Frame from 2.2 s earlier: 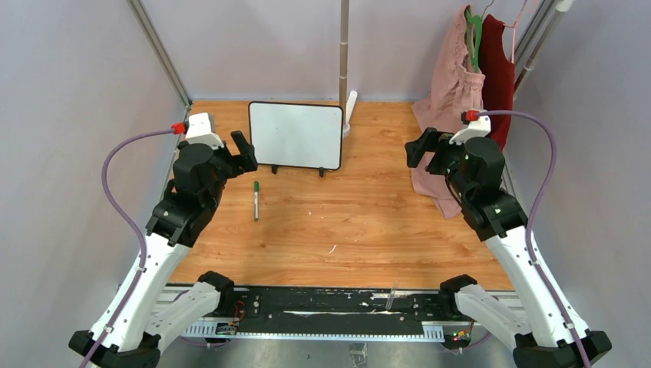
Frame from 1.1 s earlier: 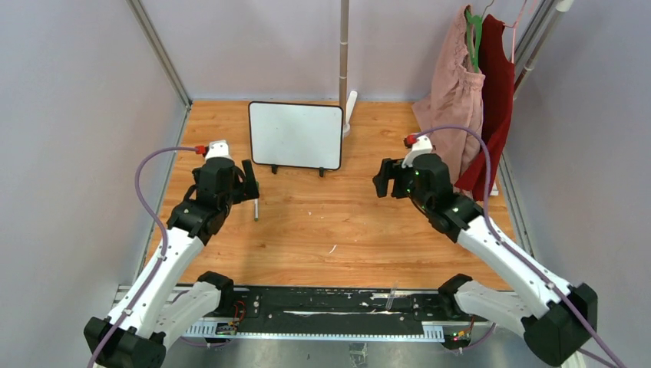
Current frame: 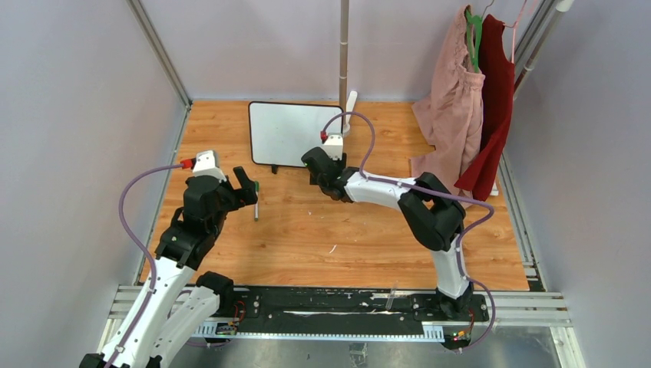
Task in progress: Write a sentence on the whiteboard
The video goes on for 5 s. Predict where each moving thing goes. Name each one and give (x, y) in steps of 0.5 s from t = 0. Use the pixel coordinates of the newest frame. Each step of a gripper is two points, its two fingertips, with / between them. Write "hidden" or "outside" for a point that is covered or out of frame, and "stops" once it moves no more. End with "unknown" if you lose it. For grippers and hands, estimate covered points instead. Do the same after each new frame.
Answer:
black-framed whiteboard: (296, 135) (296, 135) (296, 135) (296, 135) (296, 139) (296, 144) (299, 151) (314, 163) (330, 175) (341, 184) (343, 188)
robot's right gripper: (317, 174)/(334, 174) (316, 173)/(328, 174) (318, 174)/(325, 174) (317, 174)/(325, 174) (320, 173)/(324, 173) (321, 176)/(324, 176) (324, 190)/(328, 189) (337, 202)/(341, 202) (361, 217)/(365, 217) (369, 220)/(373, 220) (368, 227)/(371, 227)

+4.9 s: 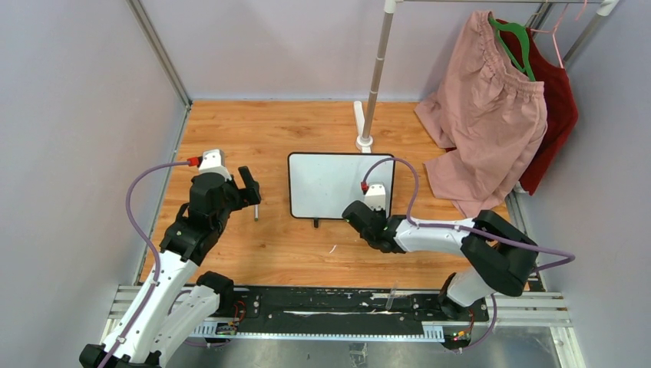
black-framed whiteboard: (341, 186) (358, 199) (351, 198) (344, 195) stops
robot's left gripper: (226, 189)/(256, 183) (227, 188)/(257, 182) (228, 189)/(258, 183) (229, 189)/(259, 183) (227, 190)/(257, 184) (231, 199)/(260, 193) (244, 197)/(263, 193) (246, 193)/(262, 191) (248, 195)/(260, 193) stops
robot's right gripper: (367, 225)/(371, 225) (383, 239)/(387, 239) (380, 236)/(384, 235) (371, 234)/(375, 233) (368, 235)/(384, 234) (373, 235)/(387, 229) (370, 237)/(380, 230) (369, 234)/(378, 226) (370, 234)/(379, 226) (373, 232)/(382, 224) (376, 231)/(386, 224)

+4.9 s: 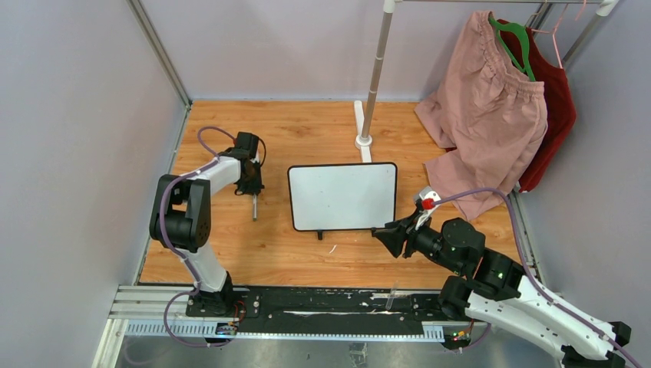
white marker pen: (254, 202) (247, 203) (257, 193) (271, 185) (282, 180) (286, 185) (290, 190) (294, 195) (296, 199) stops
green marker cap: hidden hidden hidden hidden (273, 153) (277, 158) (280, 164) (282, 168) (283, 172) stops
robot's left gripper: (253, 193)/(256, 193) (244, 192)/(247, 191) (241, 157)/(243, 156) (268, 152)/(270, 153) (278, 162)/(279, 163) (278, 164)/(279, 164) (278, 163)/(282, 171) (282, 163)/(285, 172) (290, 170)/(291, 177) stops
robot's right gripper: (375, 232)/(384, 224) (377, 229)/(387, 222) (372, 215)/(382, 207) (322, 202)/(337, 184) (288, 187)/(301, 171) (275, 182)/(280, 173) (278, 187)/(278, 186) (291, 197)/(292, 196) (291, 200)/(291, 200) (291, 202)/(291, 201) (286, 205)/(289, 191)

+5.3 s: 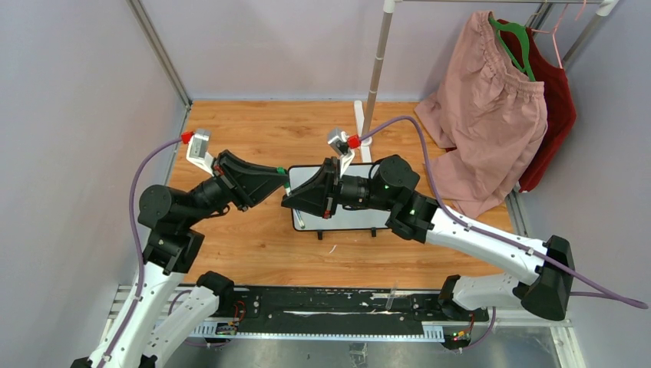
white marker pen: (294, 202) (305, 211) (339, 216) (371, 222) (383, 229) (385, 231) (382, 231) (383, 231) (380, 230) (344, 226) (318, 218)
green marker cap: (283, 176) (281, 168) (262, 182) hidden hidden (258, 223) (263, 228) stops
robot's left gripper: (288, 172)/(288, 175) (290, 170)/(291, 172) (266, 159)/(268, 160) (247, 202)/(251, 201) (252, 216)/(256, 216) (255, 219)/(259, 218) (261, 227)/(265, 226) (259, 227)/(269, 224) (262, 184)/(284, 181) (300, 182)/(306, 198) (305, 191)/(307, 208)
robot's right gripper: (282, 200)/(282, 199) (295, 210)/(295, 209) (316, 213)/(317, 212) (364, 220)/(365, 220) (377, 225)/(377, 224) (375, 227)/(376, 226) (374, 227)/(375, 227) (375, 227)/(375, 227) (372, 226)/(372, 225) (334, 226)/(334, 225) (307, 217)/(307, 216)

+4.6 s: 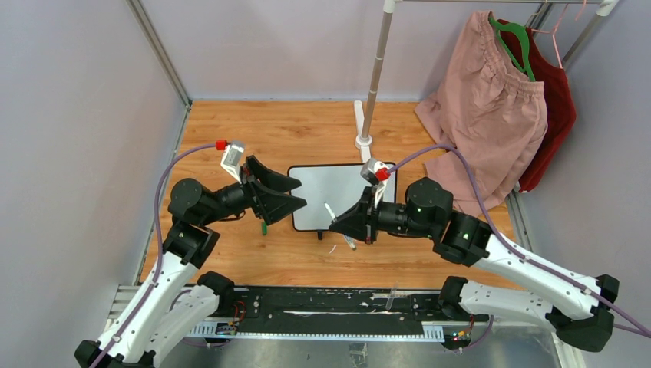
white marker pen: (340, 226) (315, 217) (312, 212) (309, 208) (298, 193) (280, 170) (278, 166) stops
robot's left gripper: (300, 183)/(305, 200) (305, 191)/(307, 207) (308, 194)/(308, 202) (306, 199)/(306, 199) (286, 166)/(286, 167) (265, 155)/(265, 156) (262, 153)/(262, 152) (264, 152)/(263, 152) stops
robot's right gripper: (331, 225)/(331, 224) (306, 217)/(306, 216) (302, 217)/(302, 217) (300, 217)/(301, 215) (304, 205)/(311, 184) (295, 177)/(302, 164) (287, 168)/(291, 161) (283, 168)/(288, 161) stops

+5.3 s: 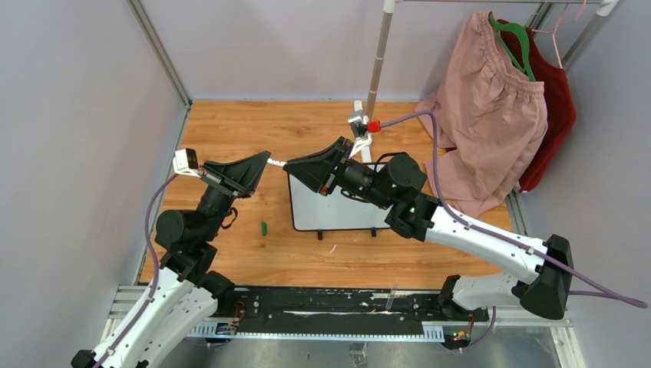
white marker pen: (282, 164) (282, 165) (281, 164) (281, 164) (321, 175) (362, 186) (402, 197) (408, 203) stops
robot's left gripper: (268, 151)/(268, 151) (269, 152)/(268, 152) (269, 152)/(269, 152) (267, 151)/(266, 151) (267, 151)/(265, 151) (256, 164)/(267, 166) (293, 221)/(310, 228) (298, 238)/(317, 242) (313, 235)/(329, 237) (319, 235)/(332, 235) (330, 239)/(344, 241)
robot's right gripper: (284, 166)/(285, 164) (285, 166)/(286, 164) (284, 166)/(287, 161) (284, 166)/(287, 162) (284, 165)/(285, 162) (355, 168)/(358, 165) (407, 198)/(409, 196) (411, 204)/(414, 202) stops

